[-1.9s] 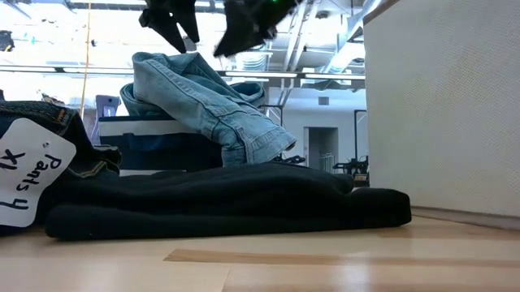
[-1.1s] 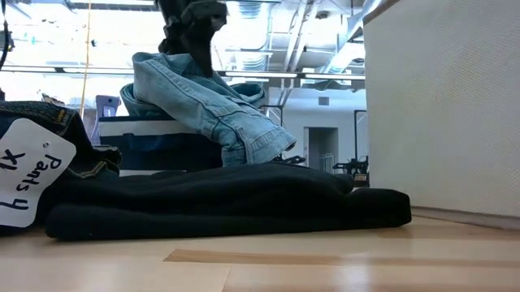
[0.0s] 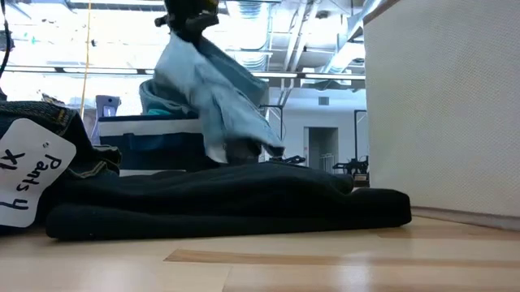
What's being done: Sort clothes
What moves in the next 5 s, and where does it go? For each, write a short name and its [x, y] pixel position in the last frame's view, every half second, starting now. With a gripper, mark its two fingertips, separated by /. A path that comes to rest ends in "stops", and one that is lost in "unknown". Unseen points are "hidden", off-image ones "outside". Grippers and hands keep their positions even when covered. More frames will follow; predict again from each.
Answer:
light blue jeans: [206, 96] [206, 99] [205, 109] [205, 110] [205, 110] [205, 111] [202, 108] [197, 106] stops
robot's left gripper: [194, 62]/[195, 62] [182, 70]/[182, 70] [174, 117]/[181, 119] [183, 73]/[193, 70] [195, 57]/[196, 46] [202, 108]/[204, 103] [195, 109]/[196, 109] [195, 109]/[195, 109] [173, 146]/[174, 145] [198, 114]/[207, 108] [183, 43]/[188, 29]

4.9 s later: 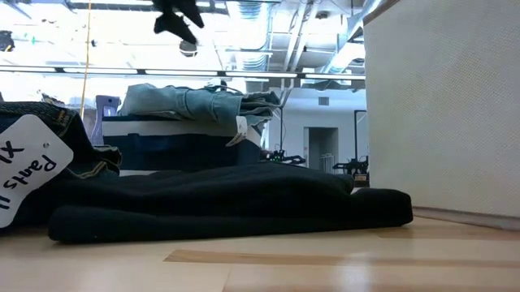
light blue jeans: [197, 108] [197, 108] [197, 109] [198, 111] [198, 106] [193, 92] [189, 110] [187, 118] [187, 114] [187, 116] [185, 123]
robot's left gripper: [196, 45]/[204, 32] [175, 49]/[170, 36] [189, 80]/[174, 79] [194, 108]/[181, 116] [192, 94]/[192, 95] [185, 58]/[185, 59] [184, 98]/[184, 98] [184, 112]/[187, 113] [185, 48]/[196, 42] [205, 81]/[210, 78] [193, 125]/[194, 125]

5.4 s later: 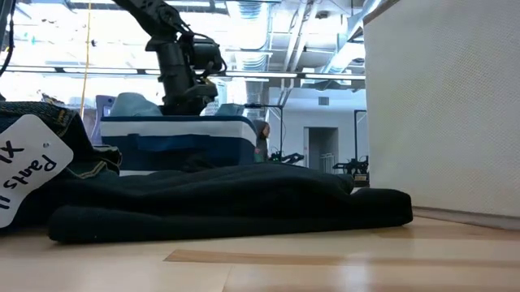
black folded pants: [229, 204] [229, 204] [229, 204] [229, 204] [229, 204] [229, 204] [251, 203] [273, 190] [276, 129] [280, 67] [283, 18]
robot's left gripper: [181, 143]/[188, 141] [198, 96]/[209, 88] [169, 30]/[175, 19] [173, 19]/[175, 6] [166, 46]/[166, 31] [195, 92]/[194, 81] [218, 164]/[222, 157] [214, 225]/[226, 228] [234, 188]/[235, 188] outside outside

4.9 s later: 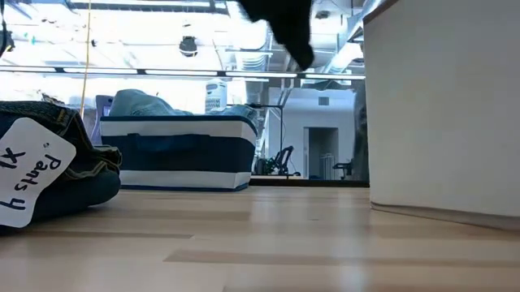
dark blue jeans with tag: [45, 165] [45, 165] [45, 165] [45, 165] [45, 165] [45, 165] [45, 165] [45, 165] [44, 163] [43, 159] [43, 154]
robot's left gripper: outside outside outside outside outside outside [20, 38]/outside [51, 89]/[41, 72] outside outside outside

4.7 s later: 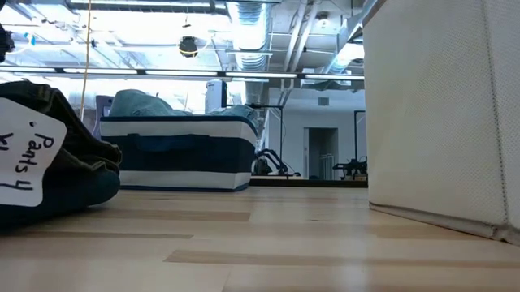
dark blue jeans with tag: [43, 157] [42, 152] [77, 134] [167, 87] [257, 40] [334, 12] [359, 6] hidden hidden [327, 8] hidden
cream fabric bin: [444, 113] [444, 113] [444, 113] [444, 113] [444, 113] [444, 113] [444, 113] [444, 113] [443, 114] [432, 116] [423, 118]

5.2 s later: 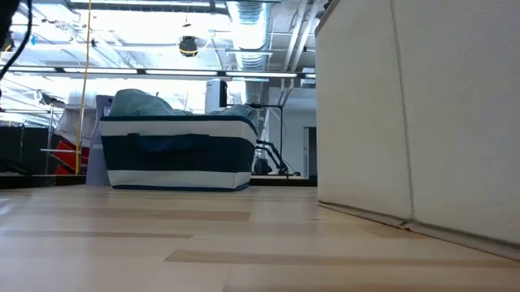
robot's left gripper: outside outside outside [169, 24]/[169, 24] [183, 41]/[183, 41] [171, 71]/[171, 71] [155, 83]/[155, 83] [147, 97]/[147, 97] [146, 108]/[146, 107] stops
robot's right gripper: outside outside outside outside outside [389, 29]/[389, 29] [402, 40]/[402, 40] [396, 51]/[396, 51] [397, 40]/[394, 45] stops

